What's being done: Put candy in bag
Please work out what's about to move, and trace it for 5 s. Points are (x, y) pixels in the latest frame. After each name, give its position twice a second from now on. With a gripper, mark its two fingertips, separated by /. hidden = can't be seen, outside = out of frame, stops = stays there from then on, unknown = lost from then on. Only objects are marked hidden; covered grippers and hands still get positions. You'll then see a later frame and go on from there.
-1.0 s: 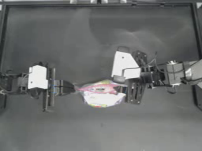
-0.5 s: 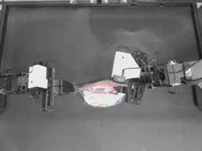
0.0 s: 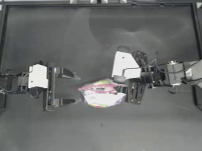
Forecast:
left gripper: (80, 79)/(81, 100) (72, 77)/(72, 98) (63, 75)/(63, 96) (54, 74)/(53, 94) (48, 72)/(47, 93) (42, 71)/(41, 92) (35, 70)/(34, 91) (28, 68)/(26, 89) (21, 67)/(21, 88) (18, 65)/(18, 85) (15, 63)/(15, 83)
right gripper: (115, 74)/(112, 88) (123, 73)/(121, 88) (130, 73)/(130, 87) (138, 72)/(138, 87) (141, 70)/(141, 85) (143, 69)/(143, 84) (148, 66)/(149, 81) (155, 63)/(155, 79) (162, 61)/(162, 77) (167, 59)/(167, 74) (173, 57)/(172, 72)

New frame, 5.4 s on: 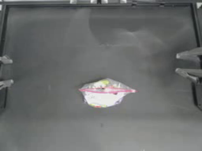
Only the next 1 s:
left gripper: (12, 62)/(13, 81) (13, 64)/(13, 84) (12, 66)/(11, 86)
right gripper: (176, 56)/(176, 70) (180, 59)/(181, 74) (183, 60)/(183, 75)

